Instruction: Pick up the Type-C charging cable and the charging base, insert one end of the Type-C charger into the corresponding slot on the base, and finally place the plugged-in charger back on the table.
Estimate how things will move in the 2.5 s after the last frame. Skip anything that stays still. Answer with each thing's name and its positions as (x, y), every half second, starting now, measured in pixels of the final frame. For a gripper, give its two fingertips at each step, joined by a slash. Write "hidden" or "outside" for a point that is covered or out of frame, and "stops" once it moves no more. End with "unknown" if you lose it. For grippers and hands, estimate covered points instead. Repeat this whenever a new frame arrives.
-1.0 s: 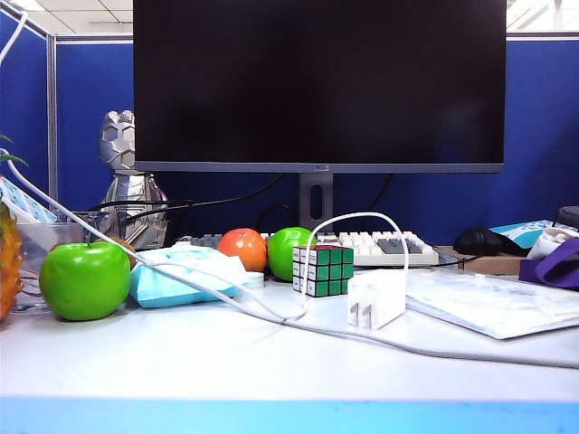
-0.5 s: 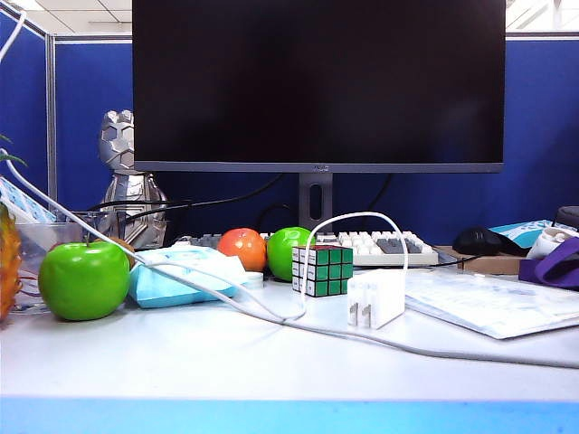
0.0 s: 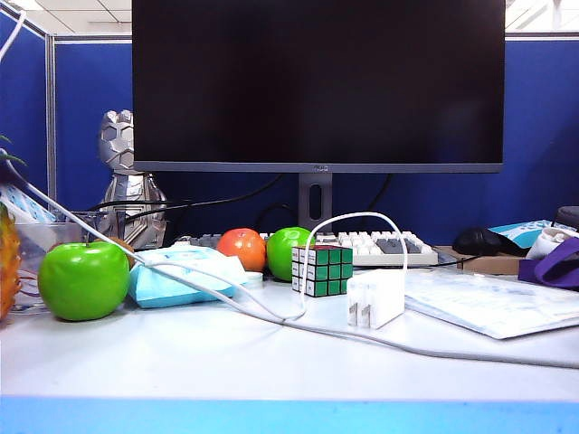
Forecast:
robot's left gripper: (5, 193)/(7, 192) outside outside outside stops

